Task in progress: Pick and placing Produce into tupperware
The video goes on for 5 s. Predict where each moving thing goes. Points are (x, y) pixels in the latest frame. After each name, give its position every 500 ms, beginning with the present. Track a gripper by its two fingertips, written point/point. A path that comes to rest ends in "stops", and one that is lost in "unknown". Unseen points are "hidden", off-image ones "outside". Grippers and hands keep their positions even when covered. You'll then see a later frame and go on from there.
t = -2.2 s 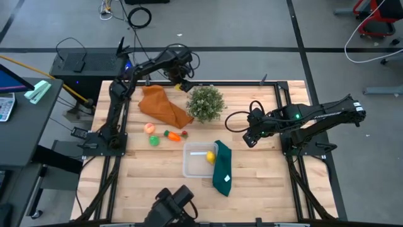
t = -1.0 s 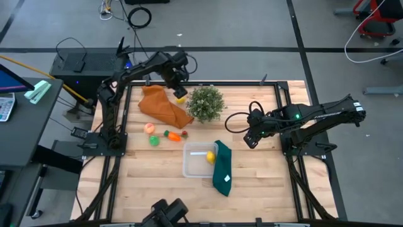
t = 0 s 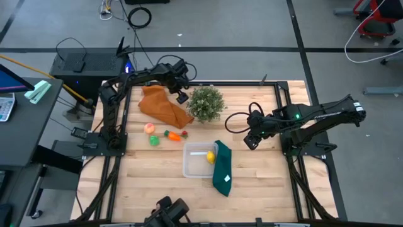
robot's left gripper: (178, 92)/(184, 101) (178, 96)/(184, 104) (180, 97)/(184, 103) (179, 97)/(183, 102) (180, 88)/(184, 93) (179, 76)/(184, 82) (187, 91)/(191, 99) (193, 113)/(197, 121) (197, 131)/(200, 140) (207, 145)/(208, 149) (207, 147)/(208, 153)

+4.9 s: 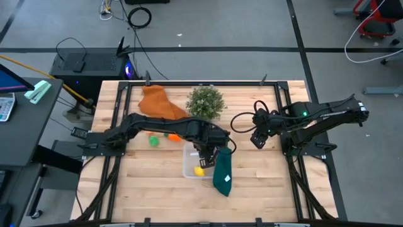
robot's left gripper: (207, 147)/(208, 152) (208, 144)/(211, 153) (218, 145)/(221, 152) (222, 142)/(224, 148) (267, 125)/(267, 127) (250, 73)/(250, 74) (198, 53)/(197, 54) (199, 78)/(199, 78) (196, 105)/(196, 105) (170, 110)/(170, 110) (148, 123)/(148, 123)
robot's right gripper: (252, 135)/(256, 130) (252, 133)/(256, 127) (252, 133)/(256, 127) (271, 121)/(273, 116) (282, 111)/(283, 108) (281, 111)/(283, 107) (281, 110)/(283, 107) (276, 112)/(279, 109) (270, 112)/(273, 109) (265, 108)/(269, 105) (258, 110)/(262, 108)

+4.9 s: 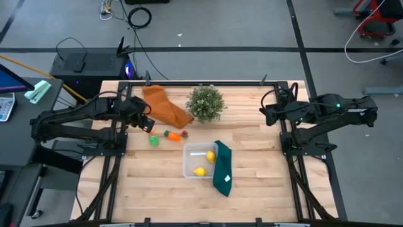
robot's left gripper: (151, 122)/(151, 123) (144, 126)/(145, 126) (145, 121)/(148, 122) (142, 122)/(152, 125) (143, 125)/(155, 129) (144, 125)/(156, 130) (144, 125)/(155, 130) (139, 129)/(150, 135) (142, 129)/(153, 134) (144, 127)/(154, 132) (146, 125)/(155, 129)
robot's right gripper: (260, 109)/(264, 107) (252, 116)/(256, 113) stops

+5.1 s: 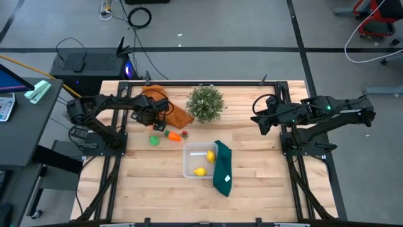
pink peach: (150, 125) (152, 122) hidden (183, 132) (186, 137) (192, 143) (199, 147) (197, 152) (195, 155) stops
robot's left gripper: (147, 124)/(155, 128) (150, 122)/(158, 126) (166, 122)/(173, 124) (181, 132)/(186, 134) (189, 136)/(191, 140) (194, 142)/(195, 148) (202, 146)/(203, 155) (201, 149)/(200, 158) (197, 152)/(196, 161) stops

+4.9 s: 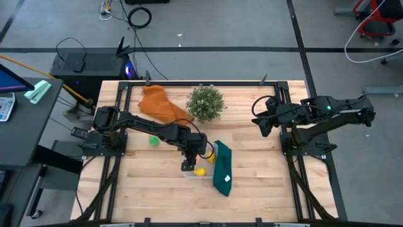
robot's left gripper: (197, 154)/(196, 163) (197, 154)/(196, 163) (198, 153)/(197, 163) (199, 149)/(198, 159) (185, 139)/(185, 149) (160, 134)/(163, 141) (146, 130)/(154, 136) (149, 136)/(159, 144) (151, 138)/(161, 146) (152, 142)/(160, 150) (155, 142)/(162, 149)

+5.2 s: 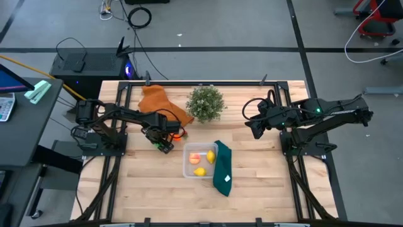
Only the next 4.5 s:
green toy pepper: (157, 143) (159, 143) (174, 136) hidden hidden hidden (206, 153) (203, 154) hidden hidden
robot's left gripper: (156, 143)/(162, 148) (157, 145)/(163, 150) (175, 137)/(180, 143) (190, 141)/(194, 148) (198, 152)/(201, 159) (206, 152)/(209, 159) (206, 153)/(208, 161) (203, 154)/(205, 162) (204, 156)/(205, 164) (201, 157)/(201, 165)

